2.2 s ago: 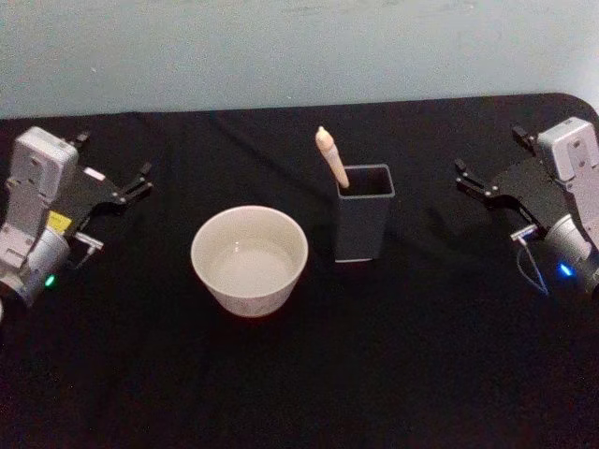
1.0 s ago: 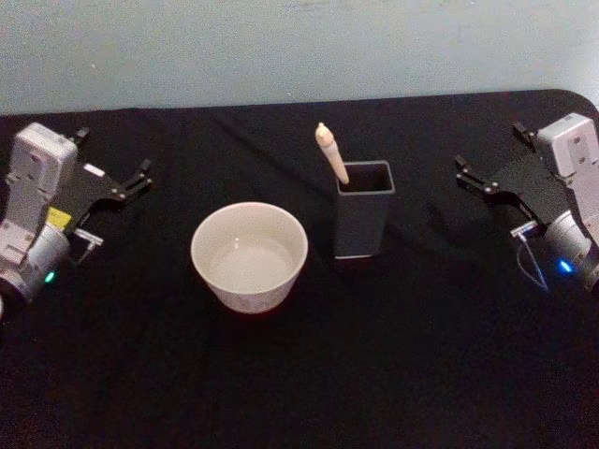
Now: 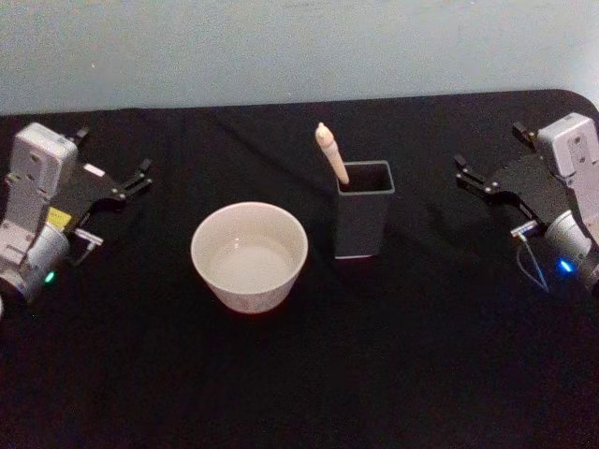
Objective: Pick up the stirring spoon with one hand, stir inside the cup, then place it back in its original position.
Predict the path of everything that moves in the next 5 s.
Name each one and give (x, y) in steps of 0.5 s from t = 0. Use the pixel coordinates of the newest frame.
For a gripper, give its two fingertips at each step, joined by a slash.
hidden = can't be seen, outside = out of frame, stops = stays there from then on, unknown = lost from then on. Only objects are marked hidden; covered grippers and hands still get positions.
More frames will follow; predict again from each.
robot's right gripper: (461, 157)/(516, 127) (441, 143)/(496, 111) (378, 167)/(427, 127) (336, 174)/(383, 132) (312, 168)/(360, 127) (302, 167)/(349, 124) (302, 165)/(350, 121) (302, 163)/(348, 122) (312, 153)/(337, 130) (322, 147)/(331, 139) (324, 145)/(333, 136)

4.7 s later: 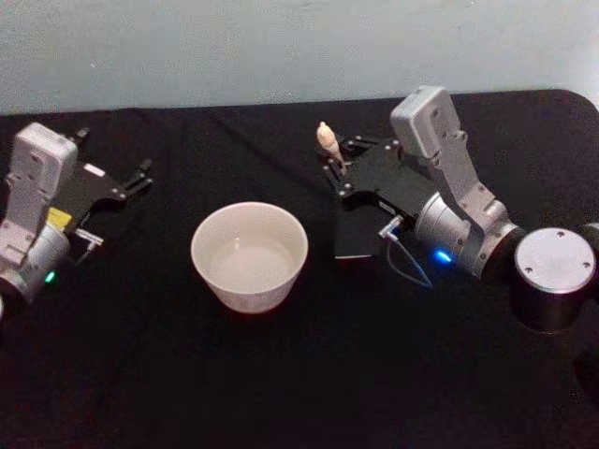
metal spoon with cream handle: (344, 175) (351, 166) (360, 140) (369, 107) (332, 117) (299, 148) (274, 184) (252, 208) (248, 208) (247, 209) (256, 213)
robot's right gripper: (322, 147)/(331, 139) (328, 135)/(338, 126) (343, 105)/(354, 97) (357, 65)/(369, 59) (334, 59)/(345, 54) (288, 111)/(298, 104) (265, 147)/(275, 139) (241, 170)/(250, 163) (232, 176)/(240, 168) (235, 170)/(244, 163) (248, 171)/(256, 163)

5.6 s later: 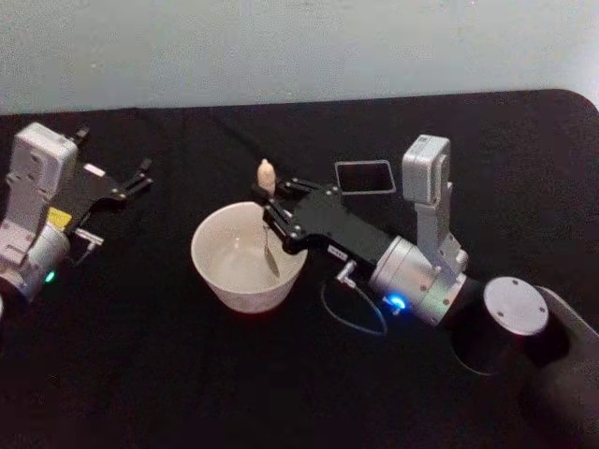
metal spoon with cream handle: (268, 218) (250, 236) (238, 225) (248, 202) (255, 207) (255, 220) (255, 233) (244, 225) (253, 212) (265, 209) (260, 228)
robot's right gripper: (258, 185)/(266, 177) (237, 207)/(245, 198) (223, 194)/(232, 186) (235, 165)/(244, 158) (252, 169)/(261, 162) (266, 178)/(275, 170) (249, 200)/(257, 191) (228, 190)/(237, 182) (241, 173)/(250, 165) (254, 173)/(263, 165) (248, 204)/(257, 195)

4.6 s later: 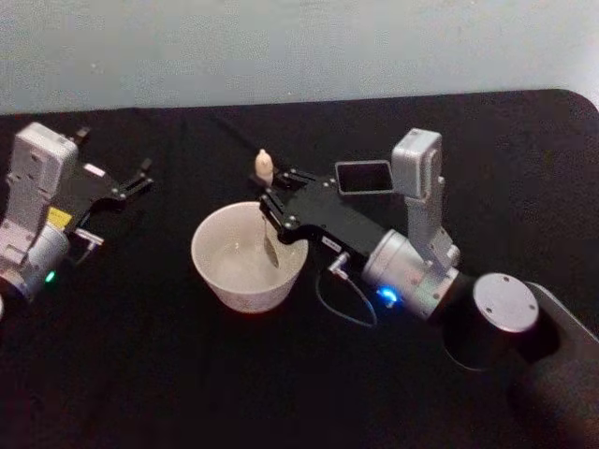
metal spoon with cream handle: (267, 209) (256, 228) (233, 226) (248, 200) (262, 202) (276, 168) (318, 120) (357, 109) (364, 120) (363, 137) (364, 154)
robot's right gripper: (256, 176)/(265, 168) (245, 206)/(253, 197) (218, 194)/(227, 185) (236, 168)/(245, 160) (249, 174)/(258, 167) (268, 126)/(278, 119) (323, 68)/(334, 62) (365, 57)/(377, 52) (363, 73)/(375, 69) (366, 93)/(377, 88) (365, 114)/(376, 109)

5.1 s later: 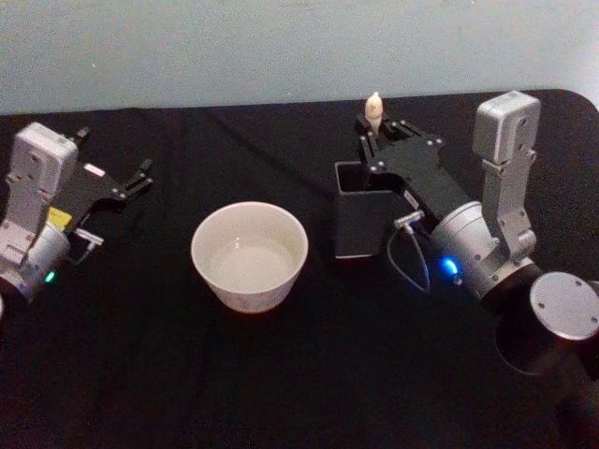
metal spoon with cream handle: (364, 157) (363, 166) (357, 181) (352, 193) stops
robot's right gripper: (364, 118)/(376, 114) (363, 127)/(375, 122) (355, 127)/(380, 117) (341, 131)/(393, 111) (361, 103)/(422, 83) (407, 121)/(466, 100) (400, 172)/(455, 150) stops

